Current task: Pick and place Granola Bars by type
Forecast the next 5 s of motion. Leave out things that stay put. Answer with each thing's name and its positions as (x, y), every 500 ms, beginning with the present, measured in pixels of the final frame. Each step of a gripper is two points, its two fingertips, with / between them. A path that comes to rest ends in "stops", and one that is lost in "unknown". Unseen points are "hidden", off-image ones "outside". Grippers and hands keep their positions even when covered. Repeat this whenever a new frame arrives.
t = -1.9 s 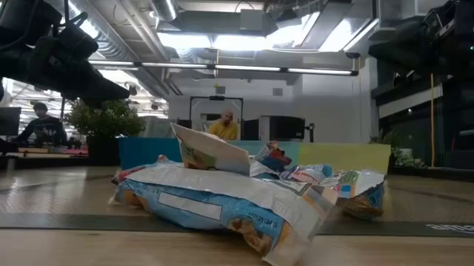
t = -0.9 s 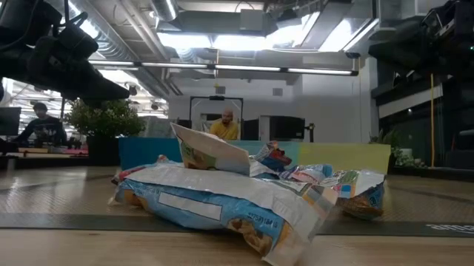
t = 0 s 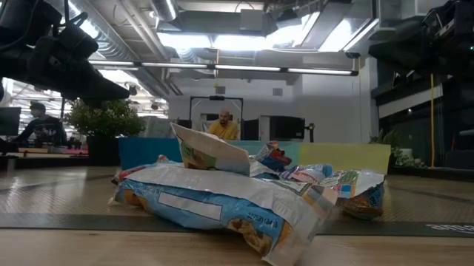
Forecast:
light blue and orange granola bar: (196, 169) (196, 169) (196, 169) (196, 169) (196, 169) (196, 169) (196, 169) hidden (196, 167) (220, 98) (232, 25)
robot's left gripper: (129, 96)/(129, 96) (138, 70)/(138, 70) (143, 30)/(143, 30) outside (194, 28)/(192, 22) (187, 94)/(167, 86) (196, 149)/(169, 151) (195, 178)/(169, 183) (188, 176)/(183, 177) (221, 98)/(220, 98) (239, 27)/(239, 27)
robot's right gripper: (369, 50)/(368, 51) (375, 23)/(375, 24) (381, 4)/(381, 6) outside outside outside/(362, 4) stops

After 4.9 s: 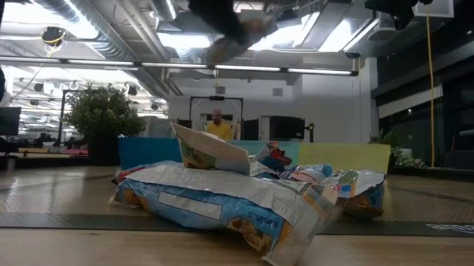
light blue and orange granola bar: (240, 39) (212, 15) (193, 34) (184, 73) (179, 114) hidden hidden hidden hidden hidden hidden
robot's left gripper: (244, 42)/(244, 42) (212, 15)/(213, 15) (196, 42)/(197, 42) (190, 78)/(191, 78) (185, 118)/(185, 118) (186, 147)/(186, 147) (180, 158)/(181, 158) (179, 160)/(180, 160) (180, 154)/(182, 154) (195, 100)/(198, 98) (196, 36)/(195, 28)

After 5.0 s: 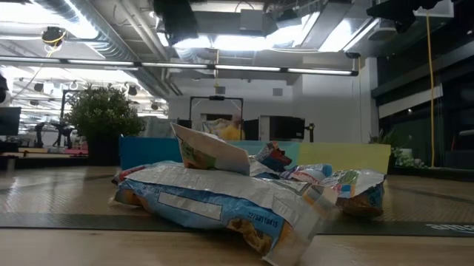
red and silver granola bar: (166, 177) (166, 177) (166, 177) (166, 177) (166, 177) (166, 177) (167, 177) (169, 159) (188, 97) (206, 31) (195, 45)
robot's left gripper: (196, 36)/(195, 28) outside (171, 15)/outside (171, 73)/(144, 56) (189, 121)/(166, 113) (196, 156)/(180, 155) (179, 188)/(162, 189) (177, 186)/(171, 187) (204, 81)/(203, 79) (218, 36)/(218, 34) (207, 36)/(208, 35)

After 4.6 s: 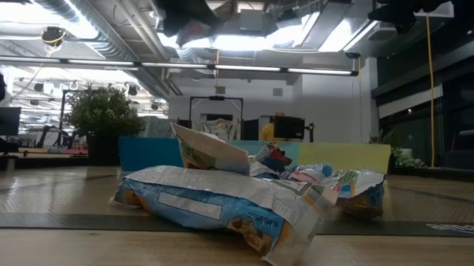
red and silver granola bar: (204, 27) (193, 50) (177, 71) (176, 107) (172, 131) hidden hidden hidden hidden hidden hidden
robot's left gripper: (215, 29)/(216, 28) (202, 48)/(203, 47) (190, 70)/(191, 69) (186, 113)/(187, 113) (181, 143)/(182, 143) (180, 150)/(181, 150) (179, 150)/(182, 150) (189, 143)/(192, 140) (222, 69)/(223, 63) (261, 2)/outside (259, 23)/(255, 13)

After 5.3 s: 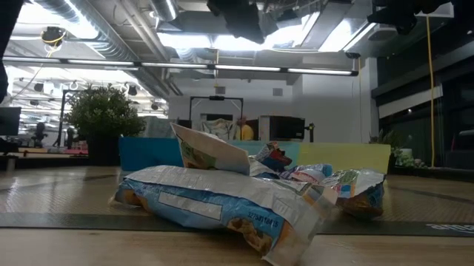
dark blue and red granola bar: (253, 163) (253, 163) (253, 163) (253, 163) (248, 162) (246, 161) (246, 101) (246, 42) (238, 23) (224, 38) (210, 55)
robot's left gripper: (261, 45)/(255, 34) (238, 103)/(228, 98) (243, 130)/(229, 128) (251, 151)/(238, 153) (231, 175)/(215, 177) (230, 175)/(224, 177) (228, 124)/(228, 124) (241, 53)/(241, 53) (235, 33)/(235, 33) (220, 52)/(221, 51) (202, 67)/(202, 67)

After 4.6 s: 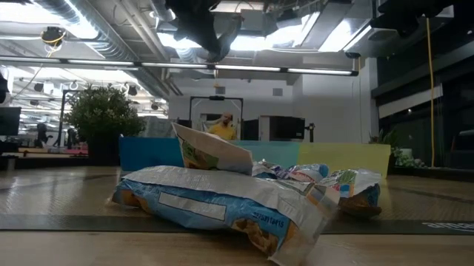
dark blue and red granola bar: (221, 42) (207, 58) (194, 82) (192, 112) (192, 130) (195, 138) hidden hidden hidden hidden hidden
robot's left gripper: (218, 54)/(219, 53) (197, 70)/(198, 70) (182, 90)/(182, 90) (182, 116)/(182, 116) (177, 137)/(178, 137) (172, 152)/(173, 152) (170, 153)/(173, 154) (195, 111)/(198, 109) (215, 87)/(213, 80) (233, 69)/(227, 64) (229, 64)/(229, 64)
robot's right gripper: (377, 12)/(370, 26) (377, 12)/(370, 26) (378, 12)/(370, 26) (378, 12)/(370, 26) (378, 13)/(370, 27) (378, 13)/(370, 27) (378, 13)/(370, 27) (378, 13)/(370, 27) (378, 13)/(370, 27) (378, 13)/(370, 27) (365, 17)/(353, 30)

